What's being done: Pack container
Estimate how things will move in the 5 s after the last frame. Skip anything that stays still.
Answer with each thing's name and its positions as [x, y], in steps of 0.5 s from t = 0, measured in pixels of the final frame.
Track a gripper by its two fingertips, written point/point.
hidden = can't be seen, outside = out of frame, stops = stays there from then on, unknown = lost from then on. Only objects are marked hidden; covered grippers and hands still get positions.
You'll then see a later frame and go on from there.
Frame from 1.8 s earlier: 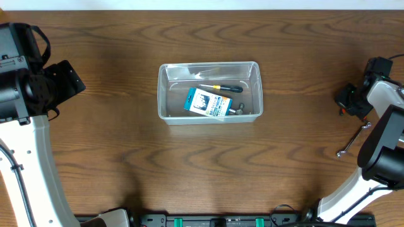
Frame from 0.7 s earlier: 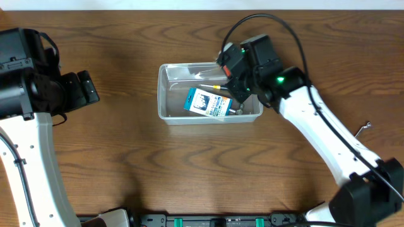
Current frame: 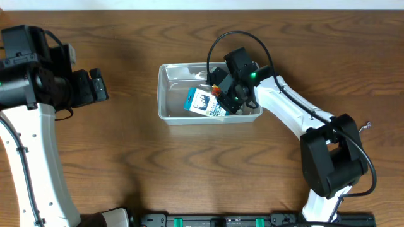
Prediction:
small silver wrench: [353, 139] [353, 139] [353, 139] [353, 139] [353, 139] [353, 139] [351, 138] [346, 135] [342, 133] [295, 101] [237, 62]
robot's left gripper: [66, 98]/[104, 88] [79, 91]/[117, 85] [96, 88]/[132, 86] stops
robot's right gripper: [218, 106]/[225, 98] [229, 90]/[254, 76] [337, 95]/[363, 120] [352, 128]/[371, 155] [345, 127]/[367, 150] [345, 126]/[362, 143] [351, 133]/[355, 137] [352, 135]/[354, 136] [349, 130]/[350, 132] [323, 90]/[324, 90] [233, 76]/[234, 75]

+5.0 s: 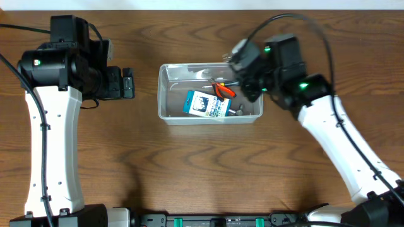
robot's left gripper: [96, 89]/[132, 87] [96, 89]/[132, 87] [96, 89]/[132, 87] [96, 89]/[132, 87] [90, 51]/[128, 50] [100, 45]/[135, 46] [76, 83]/[119, 80] [77, 133]/[119, 129] [84, 148]/[124, 145] [87, 159]/[126, 157] [87, 159]/[126, 157]
robot's right gripper: [233, 76]/[234, 75] [219, 91]/[219, 90] [220, 101]/[221, 99] [217, 114]/[225, 89] [254, 39]/[285, 27] [333, 45]/[367, 51] [328, 82]/[366, 87] [304, 138]/[340, 140] [302, 149]/[338, 152] [308, 151]/[346, 154] [305, 128]/[343, 128]

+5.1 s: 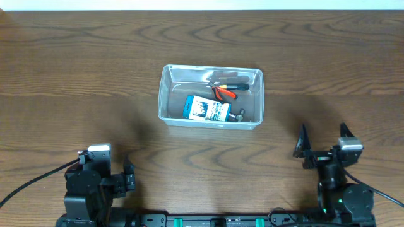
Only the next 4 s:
robot's left gripper: [87, 160]/[126, 157] [87, 160]/[126, 157] [87, 160]/[126, 157] [87, 159]/[126, 157] [97, 135]/[134, 133] [107, 129]/[141, 127] stops
robot's right gripper: [302, 124]/[339, 123] [289, 130]/[324, 127] stops

